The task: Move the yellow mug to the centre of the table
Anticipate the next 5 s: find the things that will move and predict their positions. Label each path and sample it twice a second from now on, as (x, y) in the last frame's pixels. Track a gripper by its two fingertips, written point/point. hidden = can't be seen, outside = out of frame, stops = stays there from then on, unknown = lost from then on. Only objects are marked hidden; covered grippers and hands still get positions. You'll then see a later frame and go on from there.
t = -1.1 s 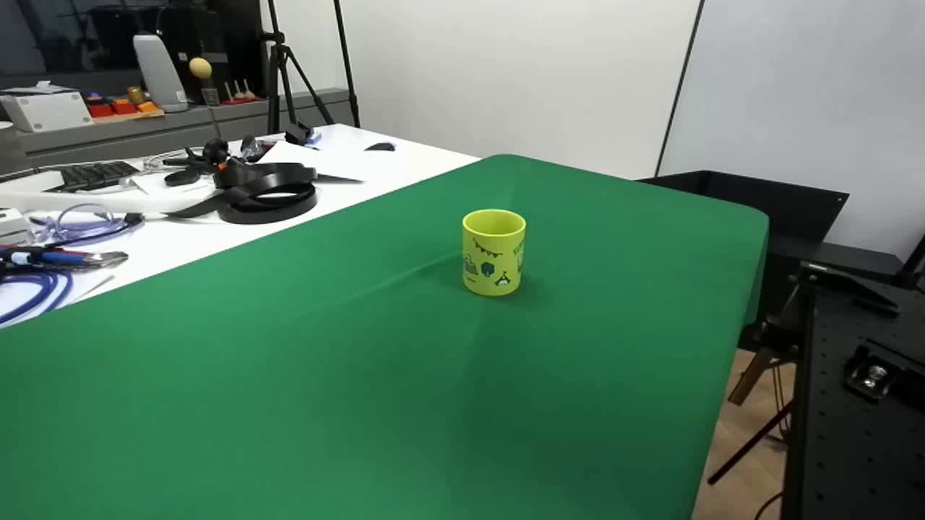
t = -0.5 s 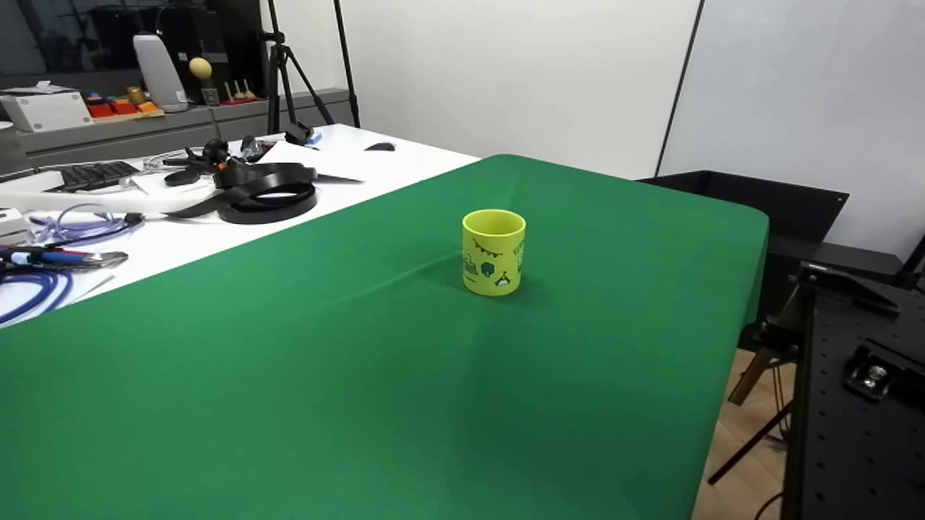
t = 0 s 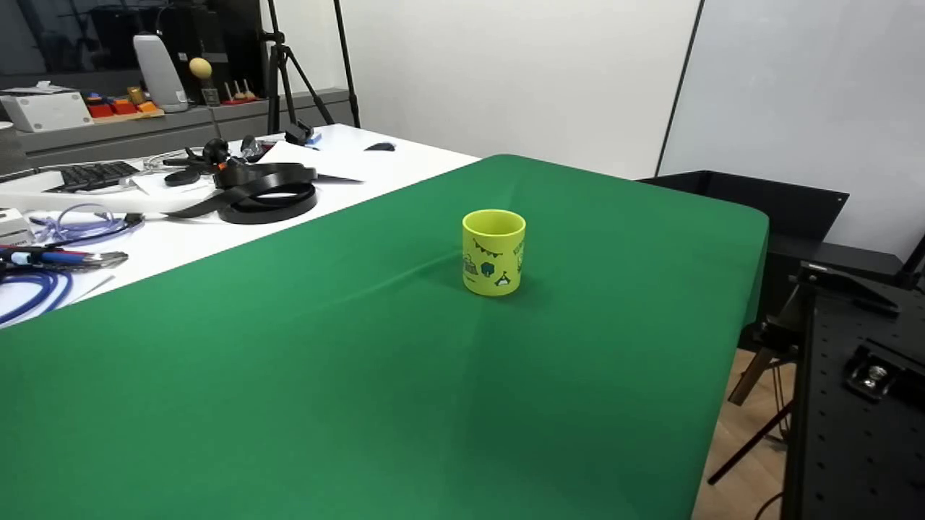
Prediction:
yellow mug: (493, 253) (493, 253) (493, 253) (493, 253) (493, 253) (493, 253) (493, 253) (493, 253) (492, 252) (475, 253) (463, 258)
robot gripper: outside outside outside (602, 148)/(618, 125) (548, 205)/(565, 175) (496, 240)/(515, 207) (473, 252)/(491, 223) (475, 254)/(484, 240) (480, 249)/(483, 244) (465, 248)/(468, 243) (457, 245)/(464, 234)

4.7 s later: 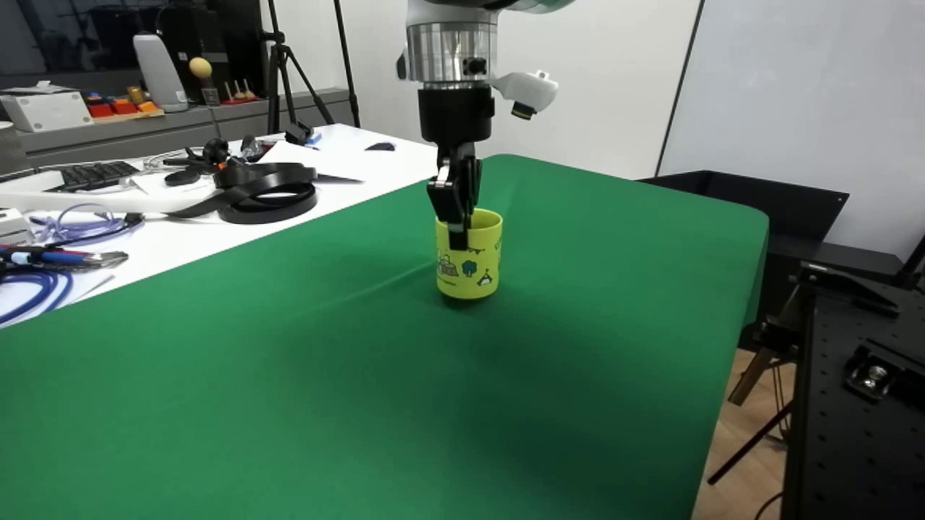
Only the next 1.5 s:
yellow mug: (468, 254) (460, 261) (453, 267) (445, 273)
robot gripper: (458, 248)/(461, 243) (456, 243)/(465, 229) (453, 238)/(469, 216) (451, 233)/(473, 204)

